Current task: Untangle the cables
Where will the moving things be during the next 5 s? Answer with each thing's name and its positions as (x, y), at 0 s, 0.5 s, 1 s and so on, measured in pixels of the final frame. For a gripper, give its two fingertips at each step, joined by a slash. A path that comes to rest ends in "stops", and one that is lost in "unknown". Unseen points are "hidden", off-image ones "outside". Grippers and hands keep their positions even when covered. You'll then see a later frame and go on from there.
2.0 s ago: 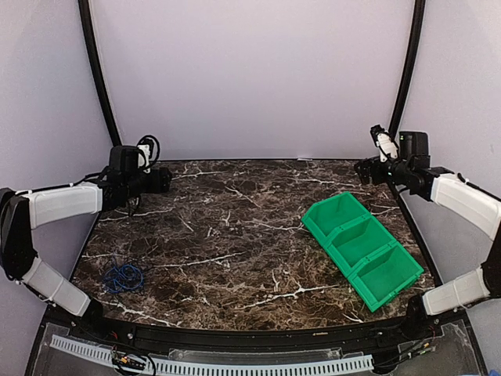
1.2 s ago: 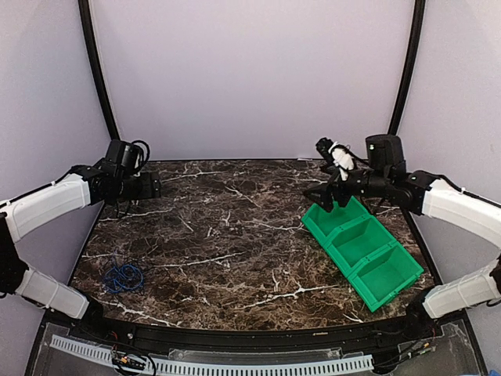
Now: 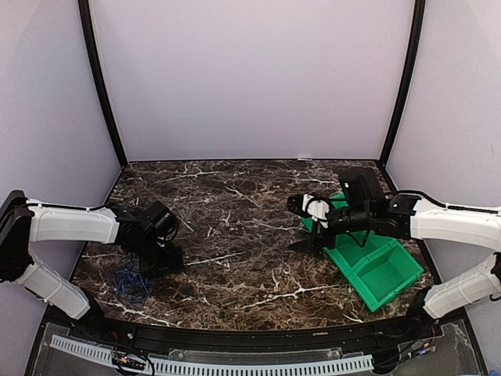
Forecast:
light blue cable: (132, 284) (207, 268) (212, 263) (212, 263) (212, 263) (212, 261) (212, 257) (211, 255) (212, 239) (227, 168) (257, 108)
light blue cable: (131, 284) (206, 269) (209, 267) (209, 267) (209, 267) (209, 267) (209, 267) (209, 267) (210, 269) (210, 265) (206, 255)
dark blue cable: (132, 283) (215, 271) (218, 270) (218, 270) (218, 270) (218, 270) (218, 270) (218, 270) (218, 272) (218, 270) (211, 259)
black cable: (134, 280) (216, 270) (219, 269) (219, 269) (219, 269) (219, 269) (219, 269) (219, 269) (219, 271) (218, 270) (212, 260)
robot's left gripper: (162, 275)/(185, 270) (233, 255)/(256, 254) (198, 204)/(222, 206) (191, 165)/(214, 170) (179, 179)/(198, 172) (182, 180)/(200, 172) (203, 177)/(225, 182) (191, 211)/(210, 222) (202, 230)/(222, 241) (216, 230)/(229, 238) (214, 244)/(222, 249)
robot's right gripper: (289, 248)/(294, 213) (295, 236)/(303, 203) (285, 234)/(288, 214) (241, 230)/(243, 220) (230, 248)/(232, 239) (230, 248)/(231, 245) (230, 236)/(230, 236) (230, 221)/(230, 221) (224, 205)/(224, 205) (256, 111)/(256, 111) (317, 33)/(317, 33)

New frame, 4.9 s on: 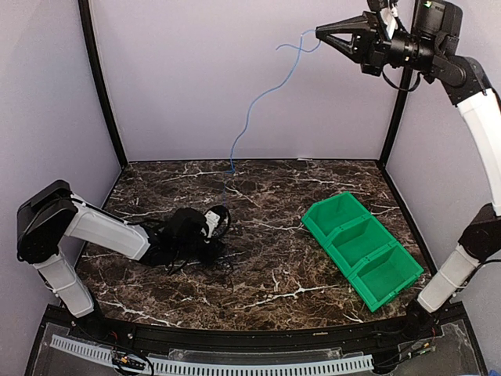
light blue cable: (258, 99) (252, 173) (247, 246) (245, 265) (245, 265) (246, 251) (252, 184) (278, 130) (305, 155) (322, 161) (331, 176)
light blue cable: (206, 255) (204, 256) (202, 257) (200, 258) (199, 259) (197, 259) (194, 258) stops
dark blue cable: (211, 259) (208, 261) (204, 262) (202, 262) stops
black cable: (213, 260) (209, 260) (206, 261) (204, 261) (203, 261) (201, 261) stops
robot's left gripper: (216, 242)/(224, 246) (199, 249)/(207, 253) (188, 234)/(198, 238) (189, 226)/(206, 231) (193, 237)/(209, 242) (197, 243)/(214, 248) (210, 246)/(221, 251) (204, 246)/(217, 253) (220, 192)/(239, 199) (226, 153)/(247, 159) (205, 171)/(225, 179)
robot's right gripper: (317, 33)/(317, 33) (296, 109)/(296, 109) (268, 225)/(269, 216) (246, 228)/(248, 213) (243, 251)/(244, 237) (240, 235)/(240, 235) (250, 144)/(250, 144) (288, 80)/(288, 79) (311, 116)/(311, 116) (328, 118)/(328, 118) (347, 150)/(347, 150)

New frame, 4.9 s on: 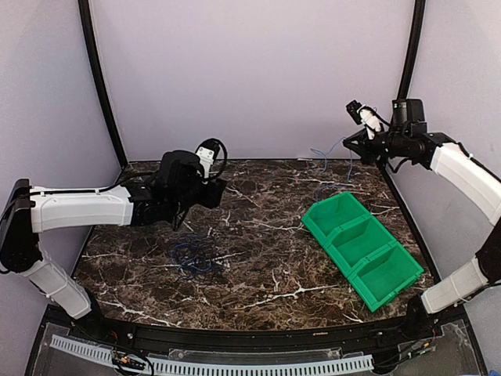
light blue cable: (331, 174) (332, 190) (332, 207) (333, 210) (333, 216) (330, 221) (329, 221) (329, 221) (329, 221) (329, 221) hidden
robot's left gripper: (206, 176)/(226, 183) (203, 163)/(224, 170) (203, 163)/(224, 171) (205, 163)/(225, 171) (205, 164)/(225, 171) (207, 164)/(227, 172) (208, 165)/(228, 173) (209, 168)/(230, 177) (203, 182)/(222, 189) (182, 225)/(196, 235) (188, 233)/(195, 240)
robot's right gripper: (344, 142)/(345, 142) (353, 173)/(353, 173) (347, 196)/(348, 195) (342, 198)/(342, 198) (346, 201)/(346, 201) (349, 212)/(349, 212) (340, 206)/(340, 206) (347, 197)/(355, 191) (329, 188)/(335, 180) (293, 233)/(293, 224) (292, 237)/(292, 229)

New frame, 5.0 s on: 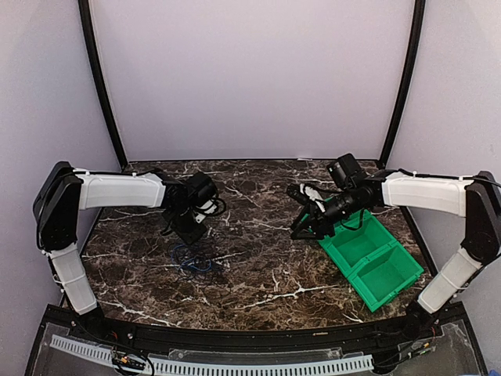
light blue cable: (193, 257) (193, 255) (194, 247) (194, 243) (194, 240) (173, 203) (146, 157) (131, 134) (163, 153) (187, 163) (223, 164)
robot's left gripper: (188, 233)/(195, 240) (199, 230)/(199, 231) (199, 208)/(200, 209) (194, 199)/(194, 199) (191, 195)/(192, 195) (159, 93)/(159, 93) outside (139, 74)/(139, 74) (141, 96)/(141, 95) (170, 106)/(171, 106) (216, 116)/(217, 116)
robot's right gripper: (292, 237)/(292, 229) (292, 239)/(292, 231) (264, 213)/(266, 205) (211, 220)/(216, 210) (185, 229)/(186, 226) (190, 264)/(191, 264) (190, 267)/(191, 266) (186, 243)/(189, 236) (210, 236)/(213, 224) (275, 231)/(277, 217) (351, 200)/(358, 191)

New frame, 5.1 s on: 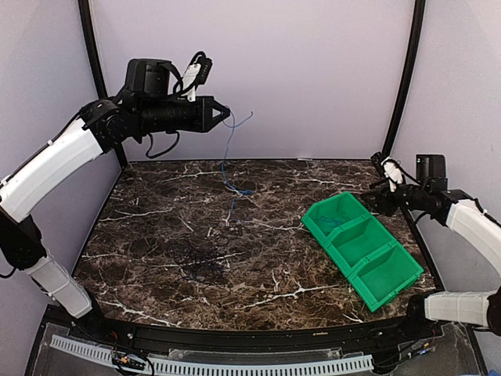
light blue cable: (235, 164) (290, 166) (311, 187) (331, 209) (344, 198) (335, 215) stops
robot's left gripper: (229, 114)/(230, 114) (290, 118)/(290, 118) (318, 152)/(318, 152) (341, 187)/(341, 187) (350, 183)/(351, 183) (336, 204)/(336, 204) (331, 209)/(334, 210) (321, 206)/(330, 207) (283, 192)/(294, 196) (192, 221)/(206, 224) (163, 241)/(174, 242)
robot's right gripper: (361, 196)/(370, 187) (371, 189)/(382, 181) (372, 188)/(384, 180) (371, 190)/(382, 182) (373, 189)/(385, 181) (374, 189)/(386, 181) (374, 189)/(386, 181) stops

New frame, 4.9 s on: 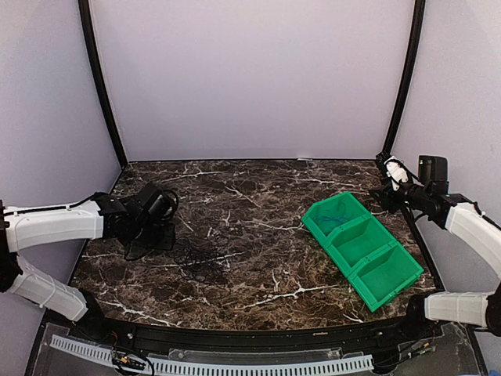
dark blue cable: (199, 262) (199, 262) (199, 262) (198, 256) (197, 255) (193, 253) (179, 233) (155, 188) (114, 117) (168, 206) (175, 210)
black cable: (198, 258) (198, 258) (198, 258) (192, 239) (189, 236) (184, 228) (166, 196) (147, 158) (117, 125) (129, 126) (132, 133)
robot's left gripper: (163, 239)/(174, 240) (169, 241)/(179, 243) (174, 243)/(175, 243) (177, 210)/(178, 210) (173, 203)/(173, 203) (169, 198)/(169, 198) (146, 158)/(147, 157) (133, 89)/(133, 88) (75, 17)/(76, 16) (104, 57)/(104, 56) (110, 70)/(110, 69)
robot's right gripper: (370, 191)/(382, 181) (370, 191)/(382, 181) (366, 192)/(378, 182) (291, 188)/(298, 173) (202, 238)/(206, 222) (173, 249)/(179, 234) (179, 261)/(179, 261) (167, 246)/(168, 243) (180, 271)/(183, 266) (195, 255)/(199, 243) (182, 230)/(186, 219)

